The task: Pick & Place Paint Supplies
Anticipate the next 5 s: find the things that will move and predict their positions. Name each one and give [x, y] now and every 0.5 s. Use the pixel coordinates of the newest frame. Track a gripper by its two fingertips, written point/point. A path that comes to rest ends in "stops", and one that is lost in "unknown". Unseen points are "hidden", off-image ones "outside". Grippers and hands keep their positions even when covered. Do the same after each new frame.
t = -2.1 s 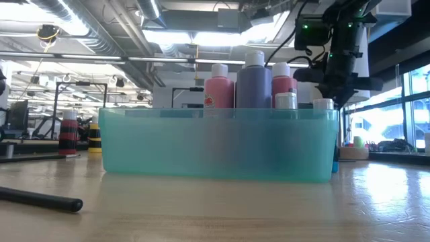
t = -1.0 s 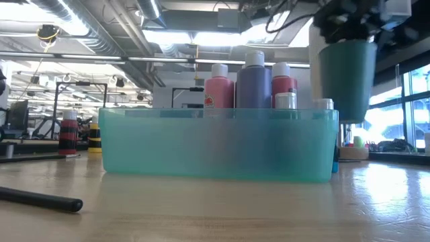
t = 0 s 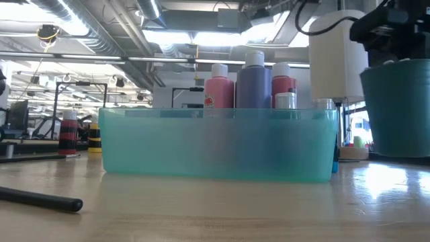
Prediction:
dark green cup: [401, 108] [418, 110] [423, 108] [425, 104] [427, 101] [427, 103] [427, 106] stops
robot's right gripper: [417, 89]/[418, 89] outside outside outside outside outside outside outside outside outside outside

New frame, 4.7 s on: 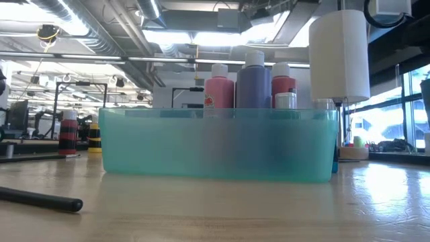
robot's right gripper: outside outside outside outside/[384, 6] [342, 25]/[338, 28] [309, 51]/[305, 49] [311, 55]/[306, 53] [322, 64]/[313, 63] [324, 81]/[309, 84] [328, 103]/[312, 106] [331, 115]/[312, 118]

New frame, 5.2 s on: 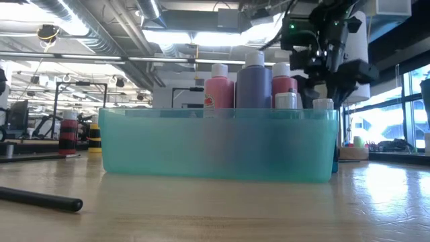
robot's right gripper: [325, 120]/[306, 120] [331, 142]/[313, 139] [327, 143]/[311, 141] [324, 150]/[309, 145] [334, 159]/[317, 154] [330, 158]/[315, 154] [329, 164]/[315, 159] [336, 164]/[320, 160] [340, 164]/[323, 161] [340, 166]/[328, 164] [340, 169]/[331, 167]

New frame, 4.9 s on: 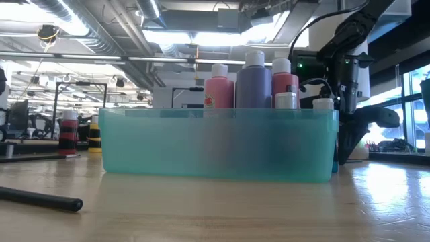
thin black paintbrush: [336, 161] [339, 162] [342, 162] [345, 158] [342, 128] [341, 71] hidden hidden hidden hidden [418, 89]
robot's right gripper: [341, 169]/[331, 167] [337, 168]/[331, 168] [337, 168]/[336, 168] [334, 164]/[334, 164] [321, 137]/[321, 137] [308, 34]/[308, 34] outside outside outside outside outside

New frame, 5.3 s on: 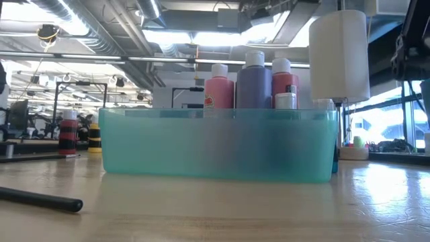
thin black paintbrush: [419, 101] [424, 76] hidden hidden hidden hidden hidden hidden hidden hidden hidden
robot's right gripper: outside outside outside outside outside outside outside [426, 7]/[426, 7] [425, 11]/[422, 14] outside outside

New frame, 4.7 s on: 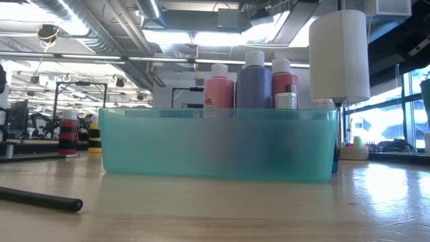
robot's left gripper: outside outside outside outside outside outside outside outside [152, 25]/[154, 21] [121, 49]/[128, 49] [120, 61]/[126, 62]

